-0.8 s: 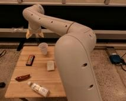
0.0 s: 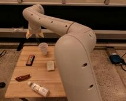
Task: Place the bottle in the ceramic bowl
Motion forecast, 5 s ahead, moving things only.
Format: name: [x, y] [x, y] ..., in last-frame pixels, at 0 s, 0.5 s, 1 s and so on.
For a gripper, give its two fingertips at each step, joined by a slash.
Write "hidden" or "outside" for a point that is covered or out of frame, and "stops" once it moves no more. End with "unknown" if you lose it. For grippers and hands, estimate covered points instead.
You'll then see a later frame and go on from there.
robot's right gripper: [28, 38]/[43, 37] [28, 38]/[43, 37] [28, 38]/[43, 37] [29, 39]/[44, 37] [35, 45]/[50, 42] [30, 57]/[46, 53] [25, 67]/[42, 61] [28, 77]/[45, 70] [34, 78]/[48, 71] [31, 78]/[45, 70] [31, 78]/[45, 70]

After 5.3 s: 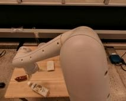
small white bottle: [39, 89] [39, 89] [39, 89] [39, 89] [39, 90] [36, 89] [40, 83] [49, 76] [58, 70] [63, 65] [66, 60]
robot's right gripper: [30, 80]/[43, 71] [24, 90]/[37, 78] [26, 97]/[39, 85] [28, 97]/[41, 85] [31, 97]/[42, 86] [33, 91]/[37, 88] [38, 80]/[39, 80] [53, 76]/[53, 76] [59, 67]/[60, 67] [62, 61]/[62, 61] [64, 57]/[68, 57]

